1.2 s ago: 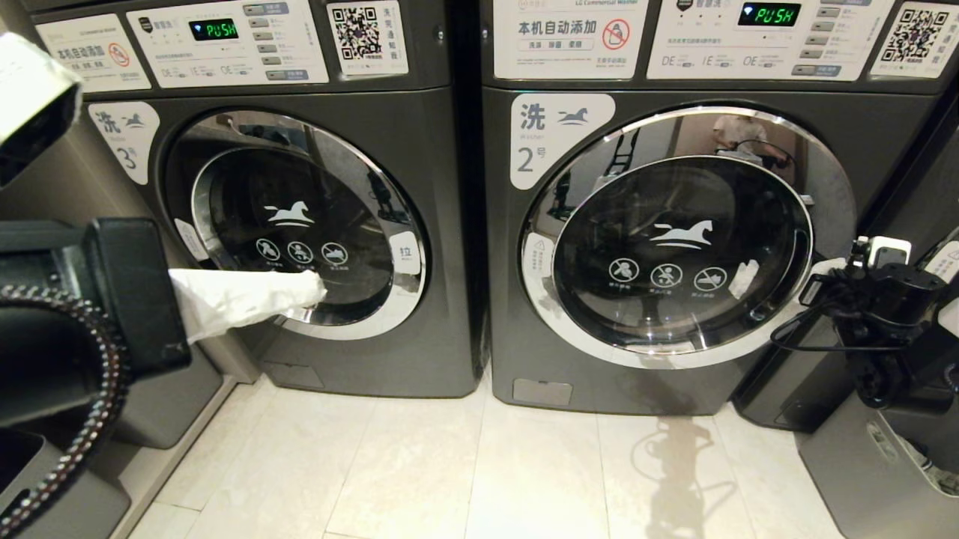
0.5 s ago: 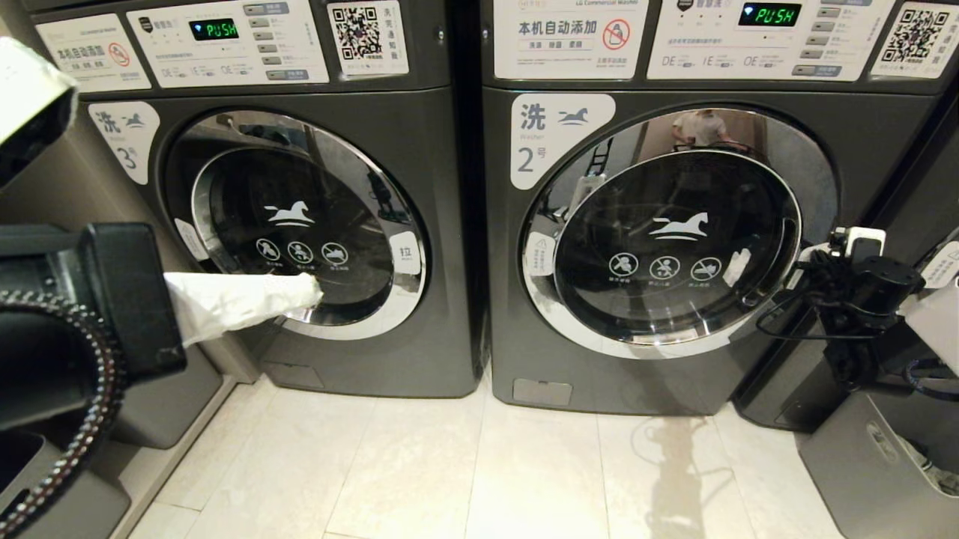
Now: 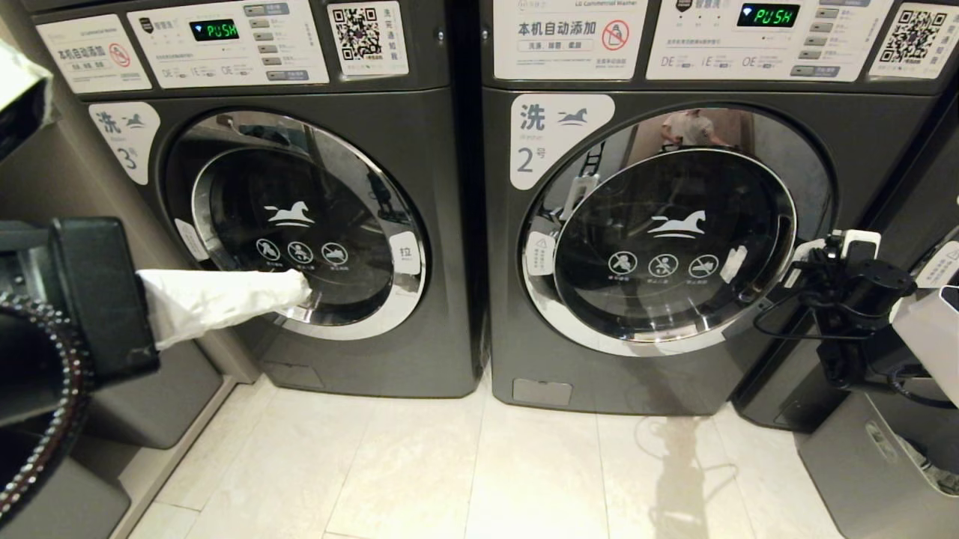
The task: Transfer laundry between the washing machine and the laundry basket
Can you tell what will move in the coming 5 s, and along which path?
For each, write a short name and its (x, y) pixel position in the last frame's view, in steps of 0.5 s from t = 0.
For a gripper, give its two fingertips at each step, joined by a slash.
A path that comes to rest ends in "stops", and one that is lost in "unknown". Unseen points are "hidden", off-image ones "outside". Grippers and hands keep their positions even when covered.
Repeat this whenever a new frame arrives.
left gripper: (303, 280)/(300, 295) (304, 280)/(301, 295) (307, 281)/(304, 296) (311, 281)/(308, 296) (316, 281)/(313, 296) (338, 268)/(335, 283) (324, 276)/(321, 291) (217, 339)/(215, 354) (126, 396)/(125, 411) (123, 417)/(121, 432) (121, 436)/(119, 451)
right gripper: (793, 266)/(784, 286) (791, 266)/(782, 286) (789, 265)/(780, 285) (787, 264)/(778, 283) (785, 262)/(776, 282) (798, 281)/(789, 301) (828, 316)/(820, 339) outside outside outside outside

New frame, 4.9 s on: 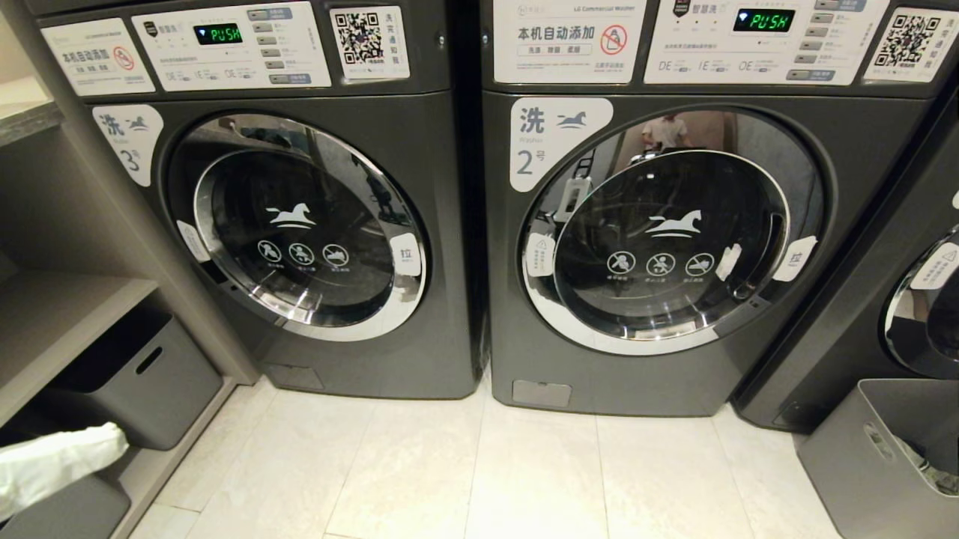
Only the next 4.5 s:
left gripper: (120, 434)/(118, 449) (127, 445)/(126, 460) (134, 456)/(133, 471) (141, 466)/(139, 481) outside outside outside outside outside outside

